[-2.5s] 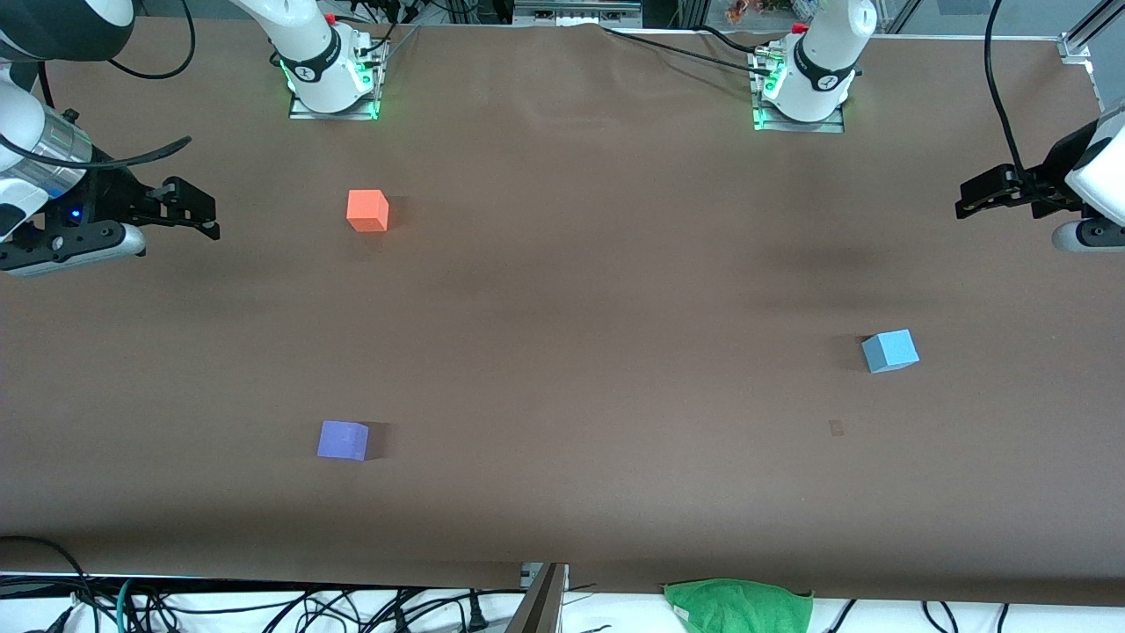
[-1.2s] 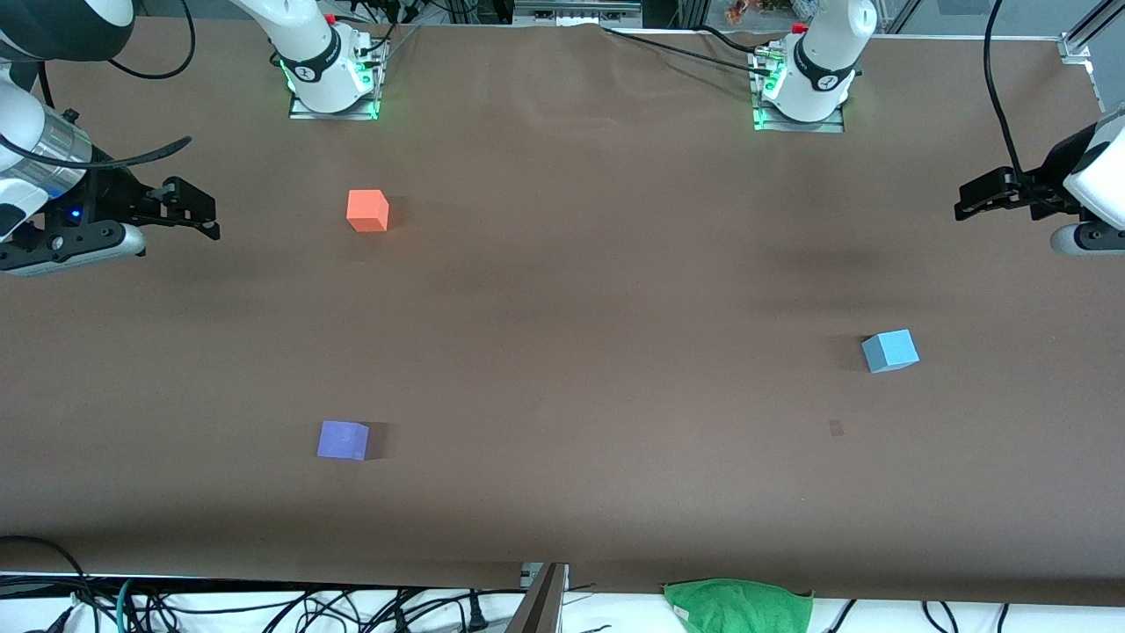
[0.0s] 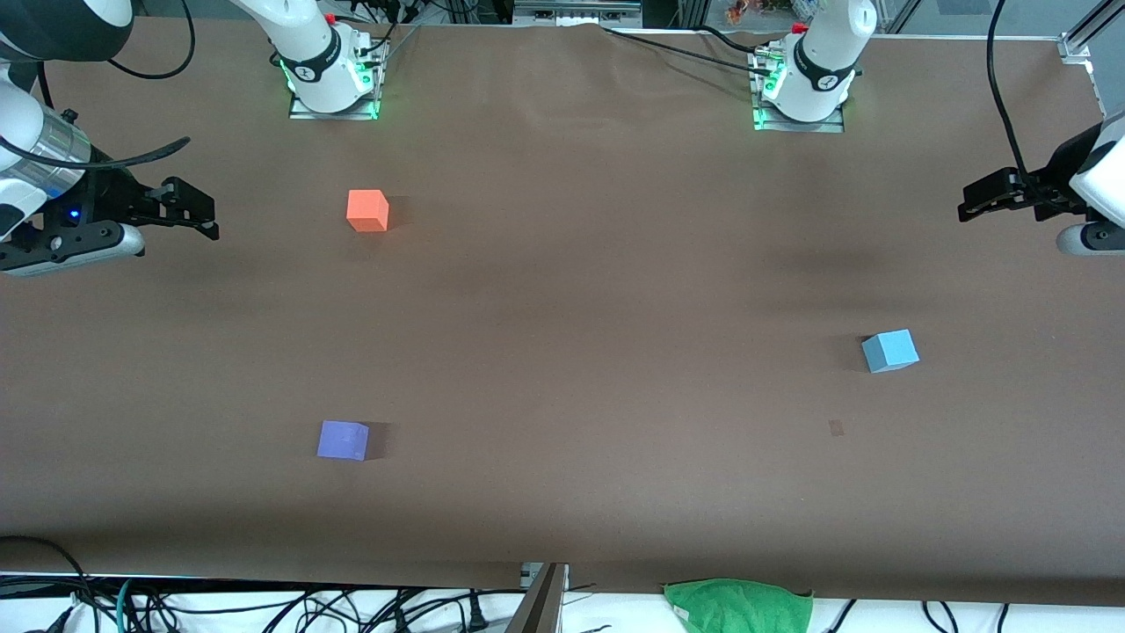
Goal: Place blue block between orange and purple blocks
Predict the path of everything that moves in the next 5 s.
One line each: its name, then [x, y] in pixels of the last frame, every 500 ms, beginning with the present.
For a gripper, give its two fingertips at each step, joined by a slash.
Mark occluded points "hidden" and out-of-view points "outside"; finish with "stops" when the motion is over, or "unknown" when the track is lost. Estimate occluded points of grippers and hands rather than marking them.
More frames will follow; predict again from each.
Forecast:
light blue block: [889, 350] [889, 350] [889, 350] [889, 350] [889, 350] [889, 350] [889, 350] [889, 350] [887, 351] [878, 353] [761, 337]
robot's left gripper: [962, 214]/[1032, 213] [966, 218]/[1035, 217] [972, 224]/[1040, 220] [973, 256]/[1034, 249] [922, 319]/[974, 312] [895, 347]/[943, 340] [882, 355]/[927, 349] [876, 362]/[921, 356] [876, 368]/[911, 362] [874, 369]/[899, 366] [749, 356]/[775, 357]
robot's right gripper: [146, 249]/[213, 234] [135, 250]/[202, 237] [137, 250]/[203, 237] [140, 250]/[207, 236] [140, 250]/[207, 236] [140, 250]/[207, 236] [140, 250]/[207, 236] [131, 254]/[198, 241] [118, 262]/[188, 251] stops

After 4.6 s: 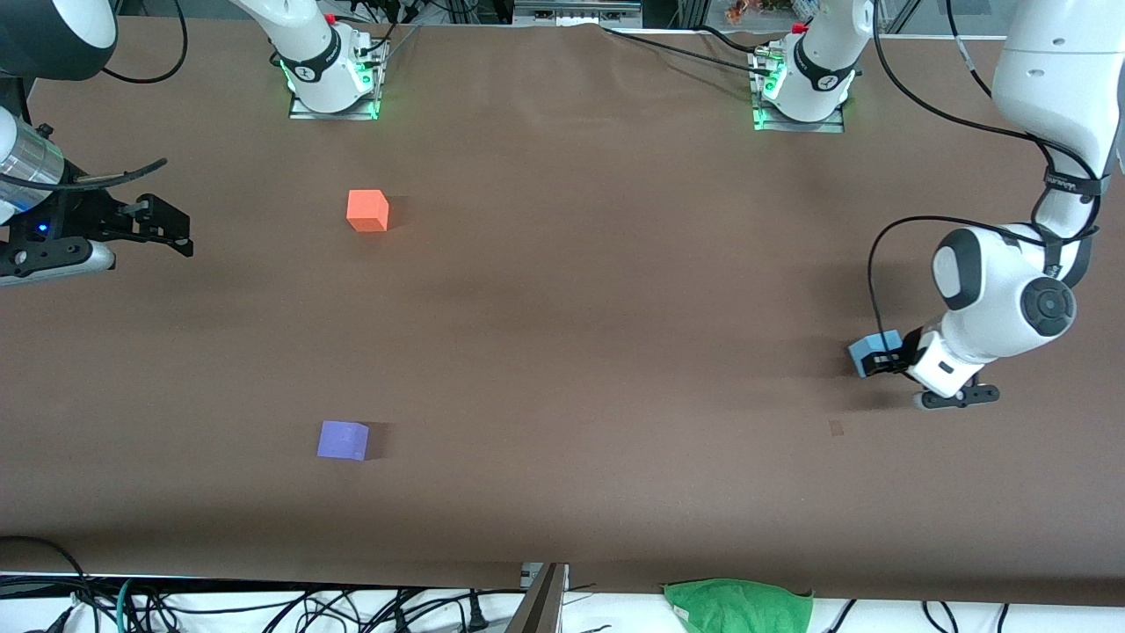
light blue block: [877, 353] [740, 334] hidden hidden hidden [578, 324] stops
robot's left gripper: [865, 371]/[890, 368] [726, 350]/[751, 352] [616, 328]/[642, 331] [573, 329]/[598, 329] [568, 338]/[608, 333] [638, 365]/[692, 357] [801, 345]/[860, 348] [933, 277]/[1003, 275] [970, 248]/[1040, 244] [952, 249]/[1022, 247] [950, 250]/[1019, 248]
robot's right gripper: [117, 262]/[188, 251] [111, 262]/[183, 251] [112, 263]/[183, 251] [111, 263]/[183, 251] [111, 263]/[183, 251] [112, 263]/[183, 251] [112, 263]/[183, 251] [112, 263]/[183, 251] [104, 263]/[176, 252] [109, 267]/[181, 255] [173, 286]/[239, 270]

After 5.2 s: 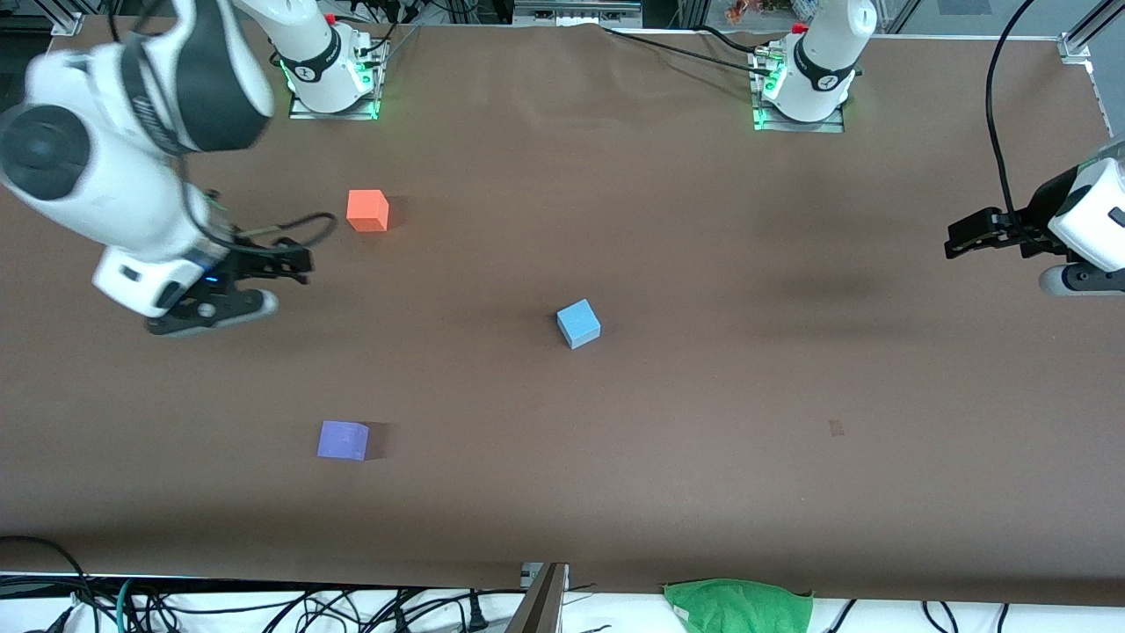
light blue block: [578, 324] [578, 324] [578, 324] [578, 324] hidden hidden hidden [352, 313] stops
robot's right gripper: [241, 294]/[304, 279] [422, 303]/[478, 293] [557, 306]/[606, 292] [569, 328]/[612, 306] [568, 335]/[608, 313] [567, 347]/[594, 333] [455, 376]/[482, 370] [340, 336]/[366, 333] [338, 322]/[362, 323] [339, 327]/[366, 328] [314, 335]/[363, 337]

